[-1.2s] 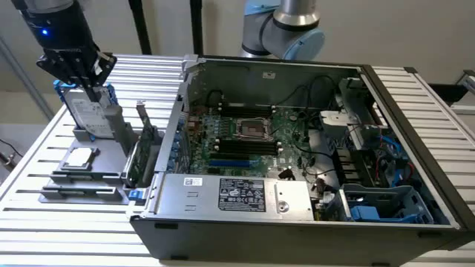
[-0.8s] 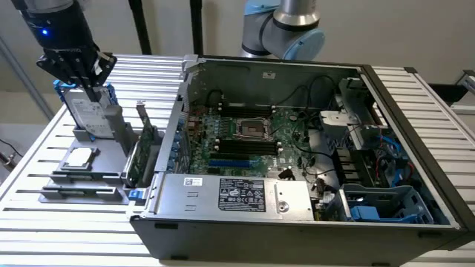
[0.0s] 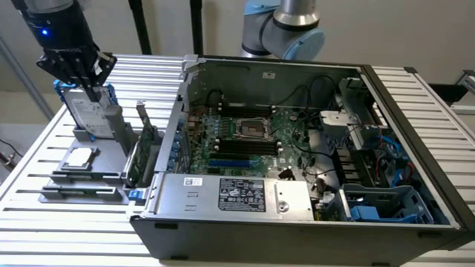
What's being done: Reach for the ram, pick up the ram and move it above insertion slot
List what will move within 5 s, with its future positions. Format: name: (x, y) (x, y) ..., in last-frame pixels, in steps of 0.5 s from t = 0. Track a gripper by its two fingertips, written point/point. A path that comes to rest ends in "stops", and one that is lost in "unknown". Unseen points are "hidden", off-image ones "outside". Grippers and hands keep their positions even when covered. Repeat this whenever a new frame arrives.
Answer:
gripper: (80, 97)/(80, 97) (78, 99)/(78, 99) (72, 108)/(71, 108) (65, 118)/(65, 118) (58, 127)/(58, 127) (50, 135)/(50, 135) (47, 142)/(47, 142) (50, 144)/(49, 144) (54, 144)/(54, 144) stops

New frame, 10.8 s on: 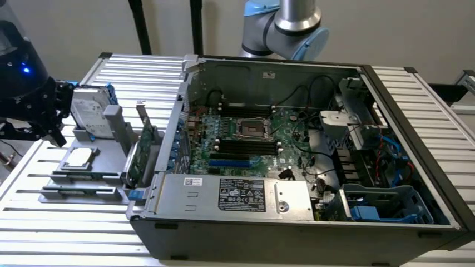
gripper: (51, 148)/(50, 149) (51, 149)/(50, 149) (51, 150)/(51, 150) (51, 150)/(51, 150) (52, 149)/(50, 153) (53, 147)/(48, 158) (55, 149)/(50, 163) (57, 154)/(52, 167) (59, 158)/(54, 172) (61, 162)/(56, 175) (63, 165)/(58, 179)

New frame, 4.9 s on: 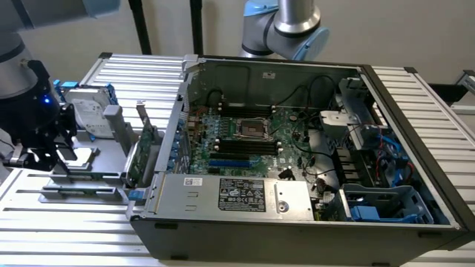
gripper: (63, 164)/(58, 178) (65, 168)/(60, 181) (67, 170)/(62, 184) (68, 174)/(64, 187) (70, 178)/(65, 191) (71, 182)/(67, 195) (73, 185)/(69, 198) (74, 187)/(70, 200) stops

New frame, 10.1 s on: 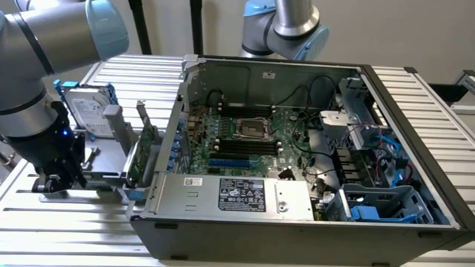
green RAM stick: (76, 185) (72, 180) (68, 173) (64, 167) (68, 159) (72, 151) (76, 142) (80, 132) (90, 126) (104, 122) (118, 118)
gripper: (73, 189)/(73, 191) (69, 184)/(68, 185) (64, 178)/(64, 179) (61, 171)/(60, 172) (66, 162)/(66, 164) (72, 153)/(72, 155) (79, 144)/(79, 145) (86, 133)/(86, 135) (97, 122)/(96, 124) (112, 115)/(112, 117) (129, 112)/(129, 113)

